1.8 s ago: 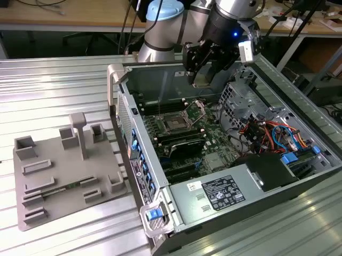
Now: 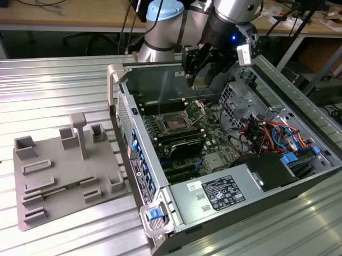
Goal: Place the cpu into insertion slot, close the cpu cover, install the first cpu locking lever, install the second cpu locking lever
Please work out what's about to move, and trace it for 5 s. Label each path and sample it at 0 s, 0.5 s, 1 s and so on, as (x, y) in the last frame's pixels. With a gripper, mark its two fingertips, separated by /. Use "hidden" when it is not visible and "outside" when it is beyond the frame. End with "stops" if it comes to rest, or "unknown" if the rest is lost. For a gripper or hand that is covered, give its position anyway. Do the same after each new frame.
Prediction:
cpu chip: (199, 83) (199, 83) (199, 84) (199, 84) (199, 85) (199, 85) (199, 85) (198, 86) (198, 87) (197, 89) (197, 91)

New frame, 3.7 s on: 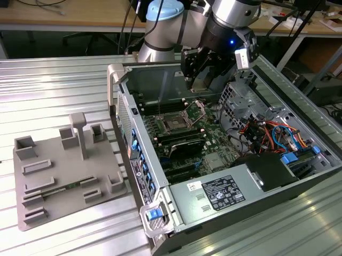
cpu chip: (198, 86) (198, 88) (197, 90) (196, 91) (196, 93) stops
gripper: (205, 84)/(189, 85) (205, 84)/(189, 86) (205, 84)/(189, 86) (204, 86)/(189, 87) (202, 91)/(187, 92) stops

